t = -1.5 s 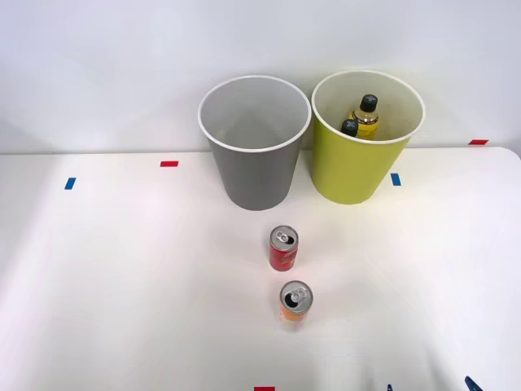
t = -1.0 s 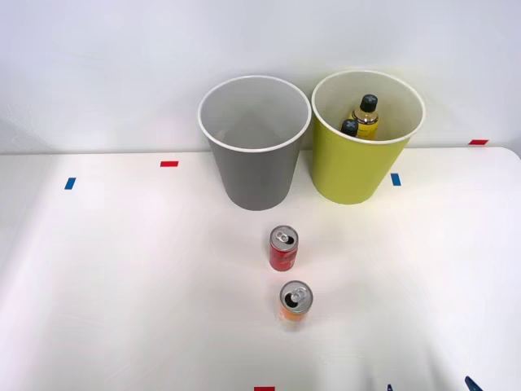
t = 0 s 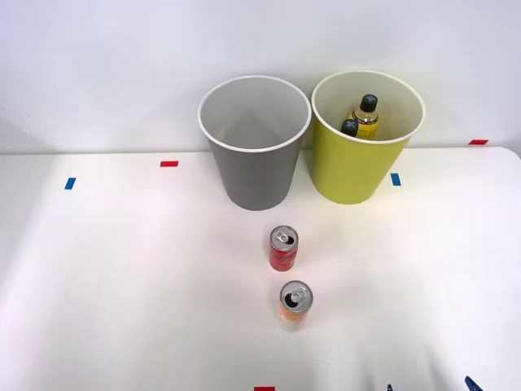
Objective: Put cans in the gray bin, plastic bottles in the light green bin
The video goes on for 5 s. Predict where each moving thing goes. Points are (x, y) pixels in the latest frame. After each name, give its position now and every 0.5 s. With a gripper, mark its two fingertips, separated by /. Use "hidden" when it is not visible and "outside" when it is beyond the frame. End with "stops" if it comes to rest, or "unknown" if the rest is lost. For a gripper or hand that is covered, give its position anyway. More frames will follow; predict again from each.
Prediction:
robot's right gripper: (393, 389)/(465, 382) (393, 389)/(465, 382) (393, 389)/(465, 382) (393, 389)/(464, 382) outside/(439, 380) (338, 388)/(396, 352) (317, 375)/(371, 336) (301, 362)/(351, 319) (275, 332)/(322, 293) (259, 312)/(305, 275) (265, 303)/(295, 278)

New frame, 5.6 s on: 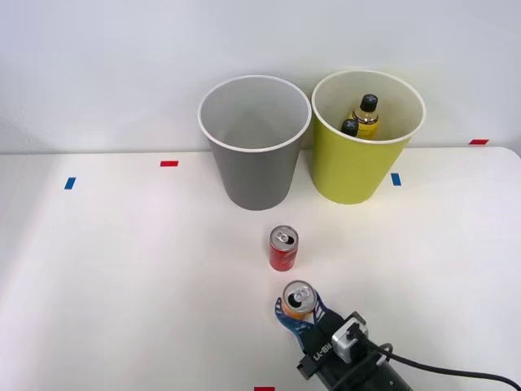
orange and white can: (297, 305) (296, 286) (283, 240) (266, 169) (249, 106) (241, 71) (242, 59) hidden hidden hidden hidden
robot's right gripper: (285, 292)/(286, 291) (286, 274)/(287, 273) (269, 227)/(270, 227) (254, 145)/(255, 144) (238, 77)/(239, 76) (227, 44)/(228, 44) (230, 32)/(232, 32) (220, 39)/(252, 29) (223, 54)/(276, 35) (271, 94)/(327, 75) (324, 171)/(379, 154)

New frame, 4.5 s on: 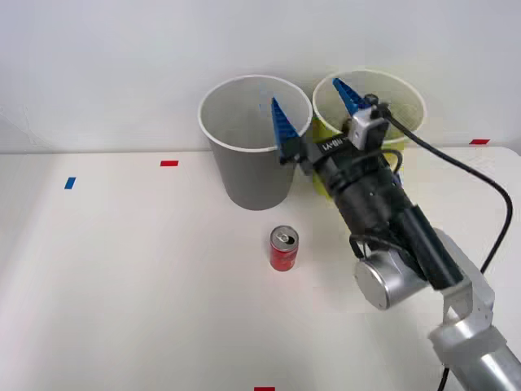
robot's right gripper: (275, 99)/(331, 80) (327, 176)/(383, 159) (363, 242)/(422, 224) (381, 283)/(443, 268) (385, 295)/(448, 282) (376, 287)/(439, 278) (365, 301)/(426, 293) (357, 341)/(424, 324) (375, 366)/(445, 356) stops

